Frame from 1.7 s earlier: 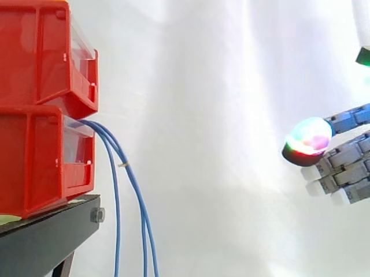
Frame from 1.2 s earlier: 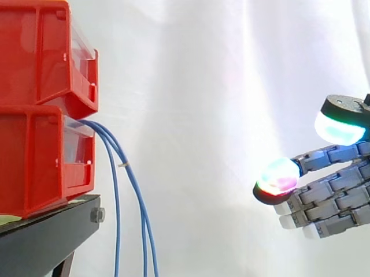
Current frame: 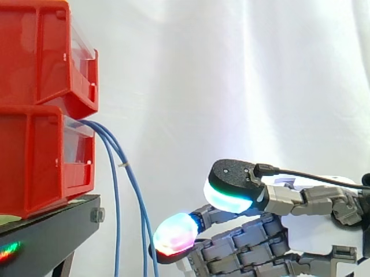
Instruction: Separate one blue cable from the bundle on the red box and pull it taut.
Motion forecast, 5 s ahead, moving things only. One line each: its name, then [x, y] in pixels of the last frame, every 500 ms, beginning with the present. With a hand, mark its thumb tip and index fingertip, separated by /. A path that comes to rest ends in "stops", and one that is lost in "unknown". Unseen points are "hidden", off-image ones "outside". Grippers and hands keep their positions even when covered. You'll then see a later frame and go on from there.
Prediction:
blue cable: [135, 185] [136, 185] [136, 185] [140, 185] [150, 184] [160, 177] [171, 170] [179, 166] [183, 167] [186, 167] [188, 141]
blue cable with yellow tag: [136, 184] [136, 184] [136, 184] [140, 183] [150, 182] [162, 177] [174, 172] [182, 168] [184, 167] [186, 166] [192, 146]
blue cable: [116, 188] [117, 188] [118, 188] [123, 188] [135, 187] [144, 183] [153, 179] [151, 178] [134, 182] [117, 186] [121, 185]
five-fingered robot hand: [223, 202]/[175, 231] [206, 217]/[153, 242] [190, 231]/[131, 254] [183, 225]/[123, 249] [191, 188]/[133, 220] [188, 165]/[140, 196] [185, 141]/[147, 172] [183, 130]/[152, 158] [180, 136]/[155, 158] [177, 143]/[157, 158] [185, 119]/[163, 135]

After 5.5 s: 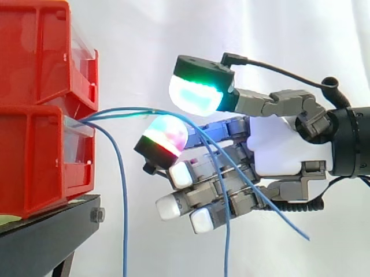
blue cable: [198, 132] [192, 136] [187, 147] [189, 143] [190, 134] [193, 130] [194, 126] [193, 125] [189, 123] [190, 122] [196, 126]
blue cable with yellow tag: [200, 130] [192, 133] [192, 151] [194, 149] [192, 137] [186, 122] [190, 119] [190, 119] [187, 124] [186, 132] [180, 140]
five-fingered robot hand: [192, 104]/[170, 128] [187, 109]/[165, 129] [182, 117]/[163, 141] [179, 115]/[163, 136] [177, 96]/[162, 129] [180, 109]/[165, 122] [178, 102]/[163, 117] [175, 96]/[163, 115] [177, 100]/[161, 114] [181, 106]/[161, 113] [183, 107]/[163, 114]

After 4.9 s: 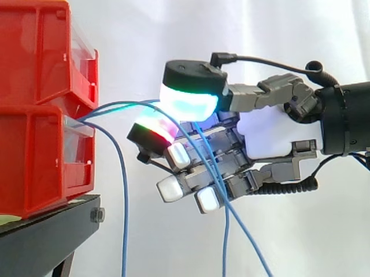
blue cable: [196, 126] [195, 125] [193, 126] [196, 128] [226, 127] [259, 115] [261, 91] [254, 78] [258, 78] stops
blue cable with yellow tag: [186, 135] [157, 161] [156, 163] [156, 164] [155, 165] [149, 167] [139, 166] [137, 164] [140, 165] [142, 163] [142, 162]
blue cable: [125, 184] [127, 184] [127, 183] [129, 182] [116, 184] [105, 186] stops
five-fingered robot hand: [183, 111]/[162, 114] [180, 90]/[163, 115] [178, 95]/[165, 118] [182, 105]/[170, 121] [226, 113]/[215, 129] [273, 109]/[261, 126] [277, 86]/[264, 102] [271, 72]/[258, 89] stops

